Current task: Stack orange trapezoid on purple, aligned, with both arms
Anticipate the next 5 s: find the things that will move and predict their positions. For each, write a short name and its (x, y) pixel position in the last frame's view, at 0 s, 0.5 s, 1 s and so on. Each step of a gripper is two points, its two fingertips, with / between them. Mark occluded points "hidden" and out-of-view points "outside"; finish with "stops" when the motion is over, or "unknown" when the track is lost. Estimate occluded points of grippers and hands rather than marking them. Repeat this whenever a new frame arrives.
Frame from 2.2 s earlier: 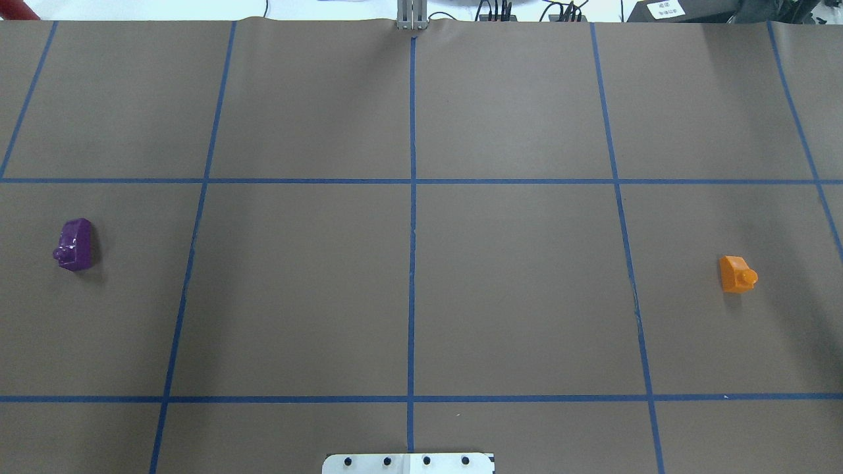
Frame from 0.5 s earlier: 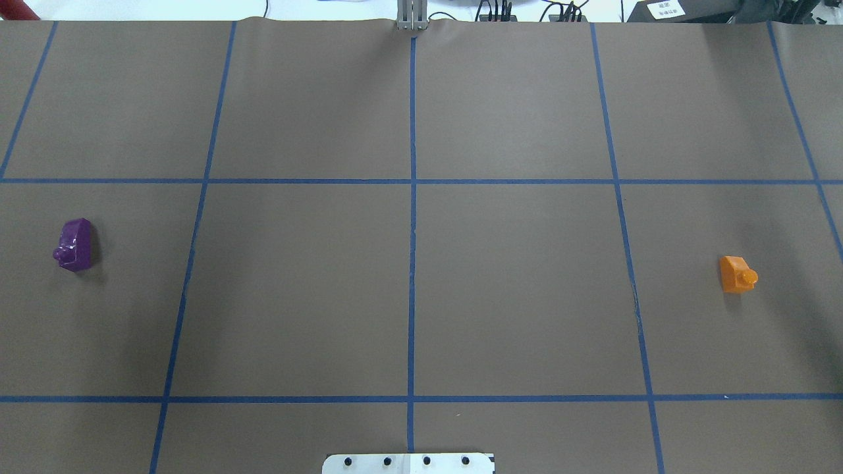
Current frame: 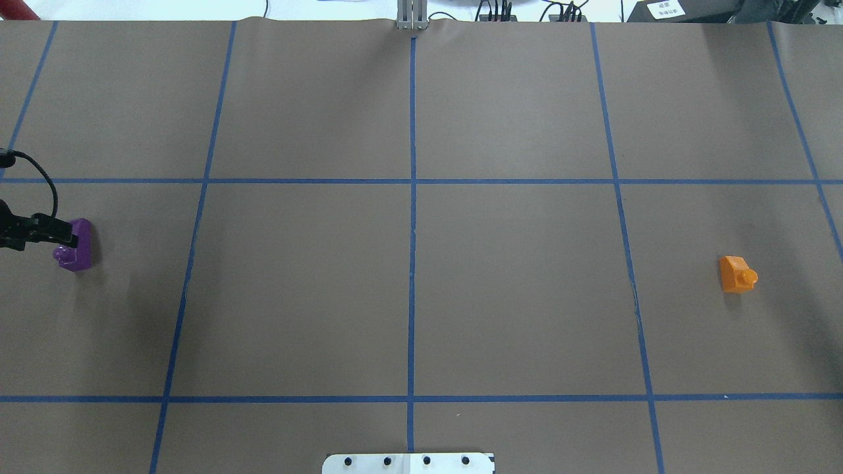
purple trapezoid block: (74, 245) (74, 245) (82, 242) (123, 235) (199, 230) (316, 250) (390, 273) (405, 283) (407, 289) (409, 295) (410, 298)
robot's left gripper: (27, 244)/(75, 242) (42, 260)/(90, 257) (65, 260)/(89, 259) (111, 251)/(127, 252) (208, 243)/(224, 246) (323, 264)/(341, 267) (392, 293)/(411, 295) (401, 304)/(419, 306) (401, 309)/(419, 311) (401, 312)/(420, 314) (396, 313)/(426, 316)

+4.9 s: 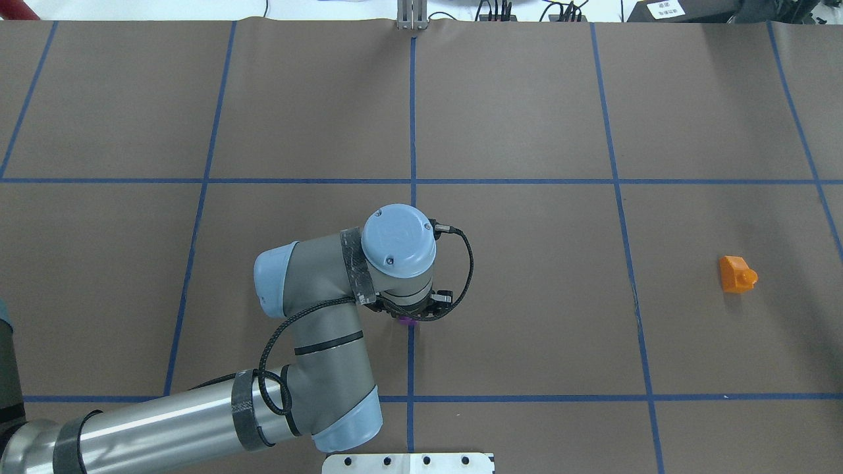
orange trapezoid block: (738, 274) (738, 274) (738, 274) (738, 274) (738, 274) (738, 274) (727, 267) (705, 254) (648, 230) (576, 228) (514, 254)
robot's left gripper: (399, 314)/(423, 316) (381, 303)/(432, 307) (287, 293)/(342, 302) (121, 237)/(171, 259) (18, 212)/(61, 240) (13, 211)/(55, 240) (13, 211)/(56, 240) outside/(22, 231) outside outside outside
robot's right gripper: outside outside (829, 203)/outside (752, 219)/(803, 221) (710, 244)/(758, 245) (713, 268)/(758, 267) (718, 275)/(735, 274) (687, 257)/(704, 256) (634, 224)/(652, 225) (540, 219)/(560, 222) (454, 260)/(474, 265)

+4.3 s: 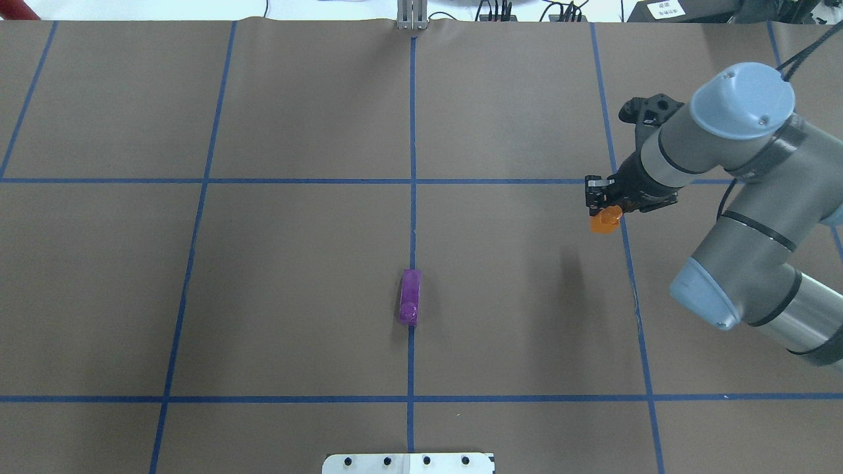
orange trapezoid block: (606, 215) (545, 241) (484, 268) (422, 294) (420, 297) (418, 299) (416, 300) (414, 301) stops
robot's right gripper: (590, 214)/(609, 216) (493, 240)/(513, 243) (427, 276)/(447, 282) (412, 291)/(432, 297) (412, 291)/(431, 297) (410, 294)/(429, 299) (406, 298)/(425, 302) stops

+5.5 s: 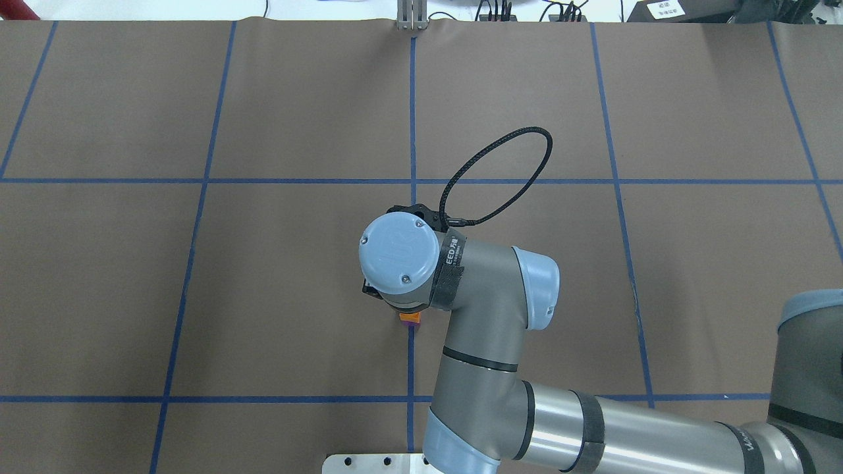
robot's right gripper: (401, 301)/(420, 304) (401, 305)/(420, 308) (399, 306)/(419, 309) (376, 297)/(426, 305) (390, 254)/(441, 265) (460, 195)/(513, 202) (626, 176)/(678, 173) (819, 191)/outside outside outside outside

